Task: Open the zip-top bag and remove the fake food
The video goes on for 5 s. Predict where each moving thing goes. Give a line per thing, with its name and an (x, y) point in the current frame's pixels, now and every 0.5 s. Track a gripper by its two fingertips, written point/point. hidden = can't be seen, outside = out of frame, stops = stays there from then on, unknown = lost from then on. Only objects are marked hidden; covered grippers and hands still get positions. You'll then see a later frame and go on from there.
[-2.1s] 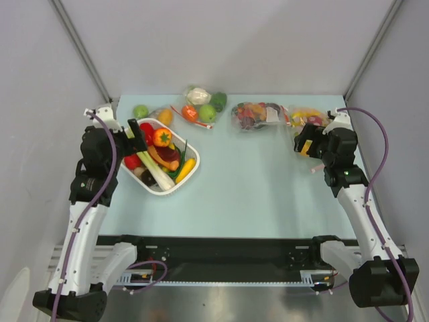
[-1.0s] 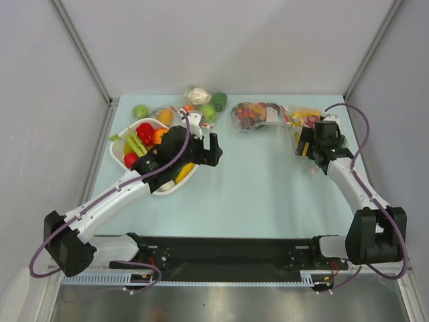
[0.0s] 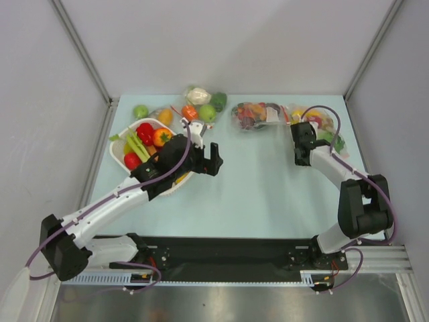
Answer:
polka-dot zip-top bag: (316, 136) (294, 145) (274, 157) (264, 162) (260, 163) (264, 164) (261, 167) (252, 170) (249, 173) stops
green lettuce: (332, 141) (279, 161) (271, 163) (257, 166) (253, 168) (258, 171) (255, 176) (244, 180) (239, 183) stops
yellow bananas: (308, 117) hidden hidden (280, 150) (275, 151) (276, 151) (274, 154) (269, 158) (267, 163) stops
red fruit: (314, 122) hidden hidden (276, 154) (272, 156) (272, 160) (270, 164) (263, 170) (259, 174) stops
labelled bag of mixed fruit: (259, 115) (254, 114) (250, 113) stops
robot's left gripper: (200, 154)/(222, 161) (220, 157)/(241, 166) (233, 152)/(253, 162) (228, 151)/(249, 160) (237, 159)/(245, 163) (248, 165)/(248, 165) (246, 170)/(246, 170) (232, 169)/(232, 169) (228, 171)/(228, 171) stops
robot's right gripper: (307, 162)/(307, 162) (268, 143)/(268, 143) (248, 141)/(248, 141) (242, 139)/(242, 139) (242, 140)/(242, 140) (252, 139)/(253, 141) (273, 125)/(281, 131) (252, 144)/(260, 134) (245, 149)/(252, 137) (241, 145)/(243, 141) (240, 147)/(240, 147)

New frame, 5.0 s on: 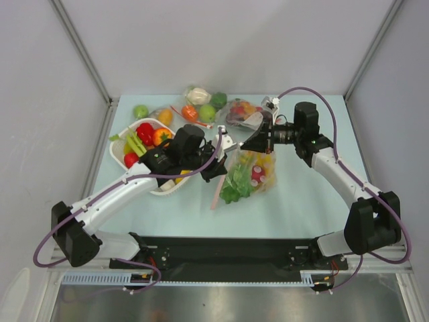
polka-dot zip-top bag: (247, 176) (248, 180) (249, 180) (248, 180) (250, 181) (250, 181) (250, 181) (251, 179) (253, 175) (257, 171) (261, 166)
green lettuce: (237, 184) (238, 188) (239, 188) (239, 188) (241, 189) (241, 189) (241, 189) (242, 187) (243, 184) (245, 179) (249, 174)
yellow bananas: (264, 165) (266, 168) (267, 169) (267, 169) (268, 170) (268, 170) (268, 169) (269, 168) (272, 165) (275, 162) (279, 161)
red fruit: (257, 174) (259, 176) (259, 176) (259, 176) (261, 176) (261, 176) (261, 176) (263, 176) (264, 175) (267, 173) (270, 170)
robot's left gripper: (226, 171)/(226, 171) (223, 147)/(235, 165) (232, 139)/(243, 154) (239, 144)/(242, 148) (236, 150)/(243, 160) (236, 147)/(242, 156) (240, 152)/(241, 153) (242, 151)/(242, 152) (243, 151)/(243, 152) (242, 156)/(242, 157) (237, 167)/(238, 167)
robot's right gripper: (240, 147)/(240, 147) (242, 152)/(242, 152) (242, 153)/(242, 153) (243, 155)/(243, 155) (243, 154)/(243, 154) (243, 154)/(243, 154) (243, 154)/(243, 154) (244, 151)/(244, 151) (248, 146)/(248, 146) (251, 140)/(251, 140) (259, 133)/(259, 133)

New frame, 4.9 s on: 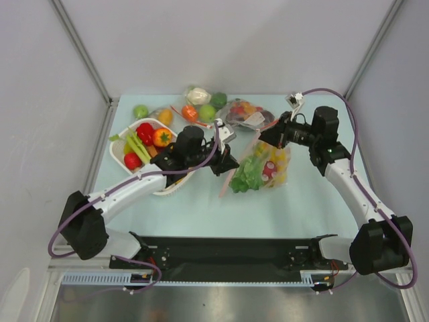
polka-dot zip-top bag: (260, 166) (264, 163) (267, 160) (267, 160) (266, 161) (266, 161) (267, 160) (268, 157) stops
green lettuce: (248, 174) (253, 171) (258, 169) (259, 169) (259, 169) (260, 168) (261, 168) (263, 167) (265, 164) (265, 163) (261, 164)
yellow-green mango: (263, 152) (267, 148) (270, 147) hidden hidden hidden hidden (266, 147) (269, 145) (270, 145) (270, 149)
yellow bananas: (279, 161) (282, 160) (283, 161) (283, 162) (282, 163) (282, 163) (282, 163) (283, 163) (285, 163) (287, 163) (290, 165)
red fruit: (269, 170) (272, 169) (275, 168) (276, 168) (275, 168) (275, 168) (275, 168) (277, 167) (280, 166) stops
robot's left gripper: (238, 164)/(239, 165) (238, 175)/(238, 175) (242, 174)/(242, 174) (245, 170)/(246, 171) (245, 169)/(245, 170) (245, 168)/(246, 169) (247, 170)/(248, 171) (249, 169)/(249, 169) (249, 175)/(250, 175) (244, 175)/(252, 185) (233, 139)/(247, 147)
robot's right gripper: (257, 135)/(257, 135) (263, 129)/(263, 129) (269, 126)/(269, 126) (270, 126)/(282, 124) (247, 140)/(262, 138) (253, 141)/(267, 140) (260, 141)/(260, 141) (264, 137)/(264, 137) (269, 133)/(269, 133) (269, 129)/(269, 129) (270, 136)/(270, 136)

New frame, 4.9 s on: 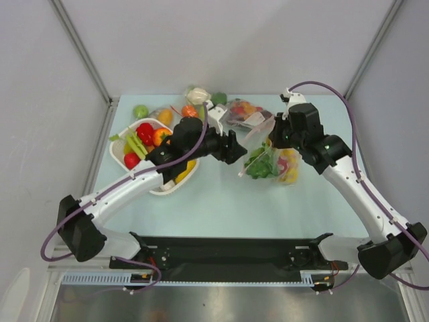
polka-dot zip-top bag: (269, 154) (268, 157) (266, 163) (264, 170) (264, 176) (264, 179) (265, 179) (264, 178) (260, 175) (258, 170) (258, 167)
green lettuce: (261, 163) (260, 168) (257, 173) (253, 177) (259, 185) (263, 190) (263, 190) (259, 187) (252, 184) (249, 180) (249, 179)
yellow bananas: (290, 164) (290, 167) (289, 170) (287, 173) (280, 171) (276, 169) (276, 169) (273, 164) (268, 159) (262, 153) (260, 150)
red fruit: (282, 165) (281, 168) (279, 171) (277, 175) (277, 177) (278, 178) (279, 178) (281, 178) hidden (269, 166) (268, 166)
robot's left gripper: (234, 142)/(247, 151) (239, 144)/(252, 150) (240, 149)/(240, 149) (235, 150)/(236, 150) (231, 155)/(244, 161) (242, 173)/(254, 180) (247, 181)/(261, 187) (254, 187)/(254, 187) (248, 177)/(248, 177) (243, 175)/(243, 175) (243, 176)/(243, 176)
robot's right gripper: (271, 135)/(271, 135) (267, 139)/(267, 139) (262, 156)/(262, 156) (261, 171)/(261, 171) (259, 173)/(259, 173) (259, 173)/(259, 173) (260, 172)/(260, 172) (264, 177)/(264, 177) (269, 187)/(269, 187) (266, 179)/(286, 182) (267, 170)/(283, 179)

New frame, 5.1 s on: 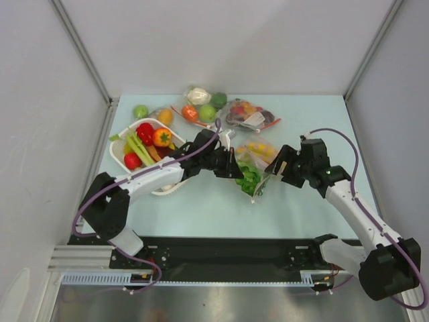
green lettuce: (249, 178) (251, 180) (252, 181) (252, 181) (252, 181) (248, 178) (249, 171) (237, 166) (184, 147) (169, 146) (165, 153)
yellow bananas: (259, 150) (259, 150) (260, 150) (260, 150) (262, 151) (266, 151) (268, 148) (266, 145) stops
red fruit: (267, 166) (266, 168) (265, 168) (265, 168) (264, 167) (266, 161) (267, 156) (269, 151) (268, 153) stops
robot's left gripper: (243, 176)/(243, 176) (243, 177)/(243, 177) (242, 177)/(242, 177) (243, 177)/(243, 177) (241, 178)/(241, 178) (239, 173)/(239, 173) (241, 163)/(241, 163) (227, 161)/(227, 161) (178, 144)/(178, 144) (158, 142)/(158, 142) (157, 154)/(157, 154)
robot's right gripper: (266, 169)/(282, 178) (272, 161)/(286, 171) (270, 162)/(282, 170) (269, 171)/(276, 176) (272, 174)/(272, 174) (279, 174)/(279, 174) (281, 174)/(281, 174) (284, 165)/(284, 165) stops

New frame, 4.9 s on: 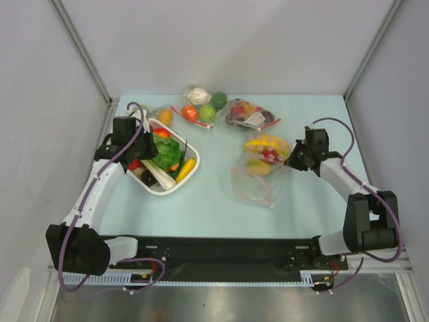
yellow-green mango: (257, 167) (257, 167) (255, 167) (253, 167) (248, 168) (246, 167) (245, 167) (241, 166) (237, 165) (234, 168) (228, 172)
yellow bananas: (266, 145) (266, 145) (266, 145) (264, 146) (263, 148) (268, 153) (269, 154) (266, 156) stops
red fruit: (269, 156) (269, 156) (268, 157) (266, 158) (263, 160) (264, 165) (264, 166) (258, 166) (253, 166) stops
robot's left gripper: (156, 151)/(156, 151) (147, 155)/(166, 153) (152, 137)/(174, 139) (216, 166)/(228, 178) (226, 182)/(235, 189) (226, 174)/(239, 181) (223, 168)/(238, 175) (230, 166)/(245, 171) (230, 163)/(244, 167) (226, 170)/(238, 175) (223, 169)/(235, 174)
robot's right gripper: (286, 163)/(286, 163) (285, 163)/(285, 163) (283, 164)/(283, 164) (278, 164)/(278, 164) (273, 164)/(273, 164) (268, 167)/(280, 171) (270, 150)/(284, 154) (265, 159)/(275, 161) (262, 162)/(270, 163) (265, 162)/(271, 163) (272, 161)/(277, 162)

